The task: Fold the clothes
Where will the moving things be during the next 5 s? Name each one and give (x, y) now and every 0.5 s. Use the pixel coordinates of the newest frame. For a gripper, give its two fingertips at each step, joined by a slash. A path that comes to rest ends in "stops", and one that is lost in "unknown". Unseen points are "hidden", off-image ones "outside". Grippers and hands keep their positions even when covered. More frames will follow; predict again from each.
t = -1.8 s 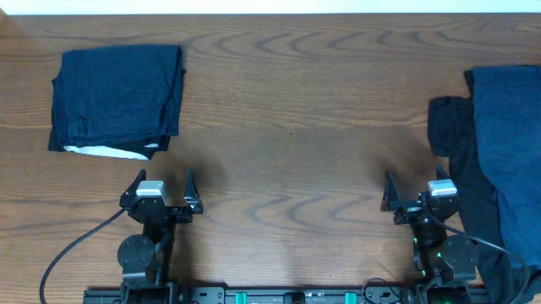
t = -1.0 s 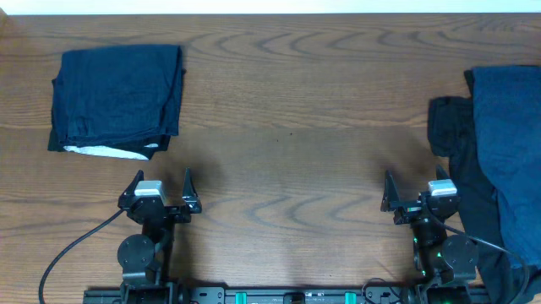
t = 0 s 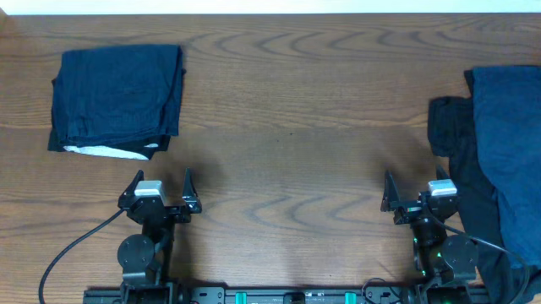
robot's right gripper: (388, 172)/(434, 166) (388, 172)/(434, 166) (388, 172)/(434, 166) (390, 171)/(437, 166) (396, 169)/(444, 166) (429, 115)/(487, 117) (467, 50)/(520, 60) (481, 76)/(502, 79) (473, 100)/(493, 103) (474, 88)/(494, 91) (471, 92)/(488, 95)

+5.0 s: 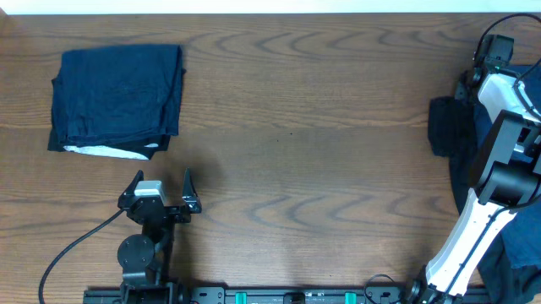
blue shorts: (512, 153) (512, 153) (513, 153) (514, 154) (514, 154) (516, 154) (507, 150) (449, 127) (391, 104) (370, 115) (353, 123)
robot's right gripper: (471, 92)/(488, 95) (479, 92)/(484, 93) (485, 91)/(493, 93) (487, 97)/(502, 101) (480, 95)/(499, 100) (492, 94)/(492, 94) (511, 73)/(511, 73) (454, 33)/(454, 33) (317, 55)/(317, 55) (269, 116)/(269, 116) (274, 115)/(296, 100)

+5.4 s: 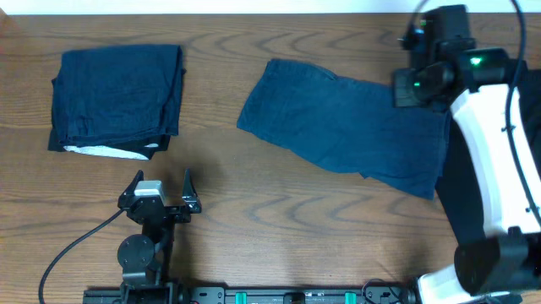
blue shorts: (353, 124) (353, 124) (353, 124) (353, 124) (353, 124) (353, 124) (353, 124) (353, 124) (353, 124) (342, 124) (331, 124)
robot's left gripper: (143, 172)/(188, 170) (143, 172)/(188, 170) (143, 172)/(188, 170) (143, 172)/(188, 170) (146, 164)/(193, 167) (162, 132)/(207, 141) (226, 111)/(261, 120) (268, 112)/(269, 112) (273, 124)/(274, 124) (252, 120)/(253, 120) (244, 120)/(245, 119)
robot's right gripper: (403, 91)/(403, 91) (447, 129)/(447, 129) (444, 140)/(444, 140) (447, 135)/(447, 135) (447, 135)/(447, 135) (447, 134)/(447, 134) (446, 134)/(447, 134) (446, 133)/(448, 135) (445, 133)/(448, 135) (450, 134)/(451, 135) (436, 132)/(436, 132)

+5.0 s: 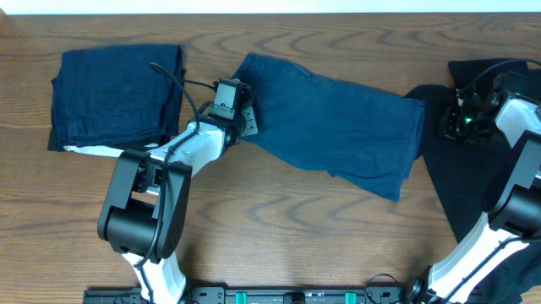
robot's right gripper: (436, 132)/(436, 132) (427, 126)/(427, 126) (453, 121)/(453, 121) (485, 117)/(485, 117) (487, 89)/(487, 89) (449, 116)/(449, 116) (452, 86)/(453, 86) (465, 81)/(465, 81) (437, 116)/(437, 116) (468, 122)/(468, 122) (464, 117)/(472, 121)

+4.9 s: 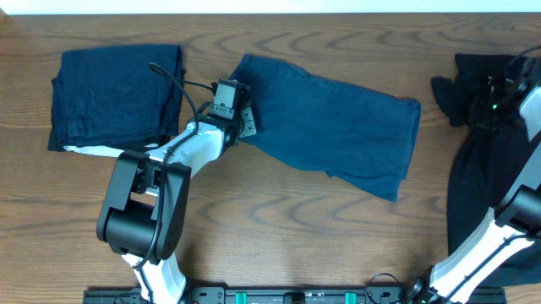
robot's left gripper: (241, 121)/(242, 121) (241, 121)/(242, 121) (241, 121)/(242, 121) (242, 127)/(243, 126) (249, 148)/(250, 147) (247, 157)/(248, 157) (243, 160)/(244, 160) (241, 135)/(246, 134) stops
robot's right gripper: (467, 119)/(474, 122) (450, 148)/(450, 148) (401, 137)/(401, 137) (376, 143)/(376, 143) (386, 126)/(386, 126) (389, 113)/(389, 113) (388, 111)/(391, 112) (386, 95)/(399, 90) (389, 89)/(401, 82) (393, 93)/(405, 86) (401, 91)/(412, 85)

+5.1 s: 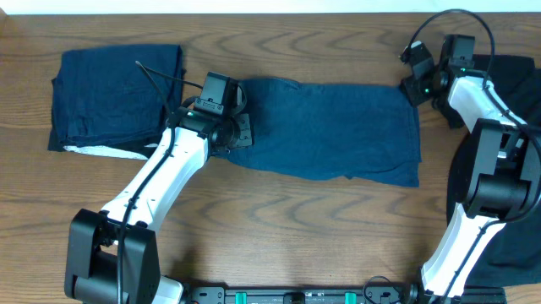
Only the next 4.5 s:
robot's right gripper: (402, 87)/(413, 81) (395, 91)/(407, 84) (392, 94)/(403, 87) (394, 96)/(406, 89) (398, 96)/(404, 92) (401, 92)/(401, 92) (383, 99)/(383, 99) (384, 97)/(392, 92) (378, 96)/(388, 88) (377, 95)/(390, 85)

